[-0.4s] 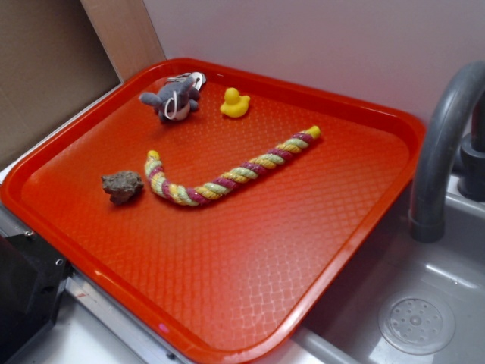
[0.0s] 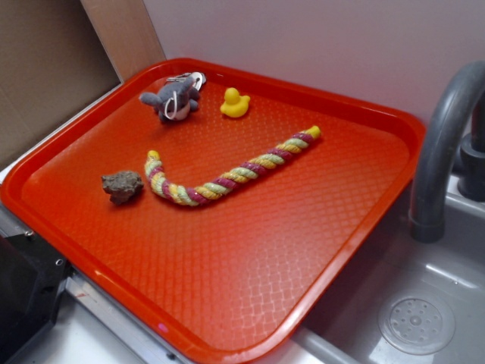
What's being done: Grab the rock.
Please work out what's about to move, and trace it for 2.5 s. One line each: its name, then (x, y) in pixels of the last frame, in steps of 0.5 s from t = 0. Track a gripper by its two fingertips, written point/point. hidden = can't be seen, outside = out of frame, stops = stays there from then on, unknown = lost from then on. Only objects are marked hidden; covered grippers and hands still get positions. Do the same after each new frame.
robot's right gripper: outside (30, 65)/(37, 94) (88, 97)/(91, 132) (124, 140)/(122, 178) (132, 161)/(131, 200) (136, 171)/(134, 201)

